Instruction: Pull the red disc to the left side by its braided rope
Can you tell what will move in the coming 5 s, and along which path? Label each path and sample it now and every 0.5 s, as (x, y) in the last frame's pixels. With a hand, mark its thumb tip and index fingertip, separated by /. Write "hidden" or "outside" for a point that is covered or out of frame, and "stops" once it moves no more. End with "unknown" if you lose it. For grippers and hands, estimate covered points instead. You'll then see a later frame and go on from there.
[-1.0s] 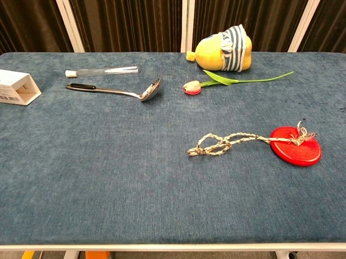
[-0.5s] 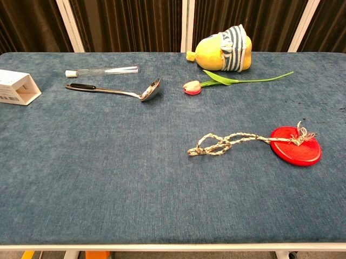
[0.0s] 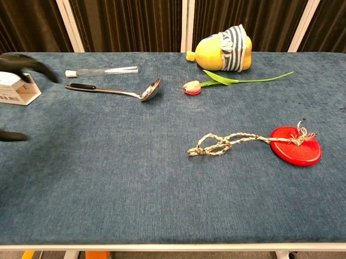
red disc: (296, 146) (296, 146) (296, 146) (296, 146) (296, 146) (296, 146) (296, 146) (296, 146) (296, 146) (259, 142) (188, 133)
braided rope: (242, 142) (242, 142) (242, 142) (242, 142) (242, 142) (242, 142) (243, 143) (241, 141) (226, 132) (185, 118) (113, 104)
five-fingered robot hand: (27, 138)/(57, 81) (123, 155)/(151, 105) (184, 163)/(209, 117) (205, 161)/(224, 121) (216, 148)/(227, 121) (216, 146)/(224, 129) (211, 145)/(216, 139) (201, 140)/(205, 139) (160, 121)/(166, 120) (103, 94)/(108, 90) outside

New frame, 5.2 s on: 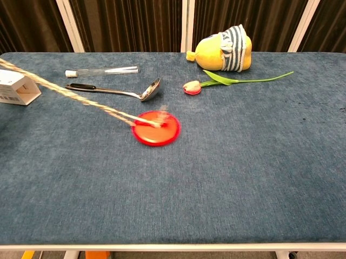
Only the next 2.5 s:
red disc: (156, 128) (74, 122) (36, 120) (32, 120) stops
braided rope: (81, 99) (40, 108) (22, 112) (18, 103) (27, 120) (34, 135)
five-fingered robot hand: outside outside outside (27, 47)/(33, 42) (16, 65)/(34, 25) outside

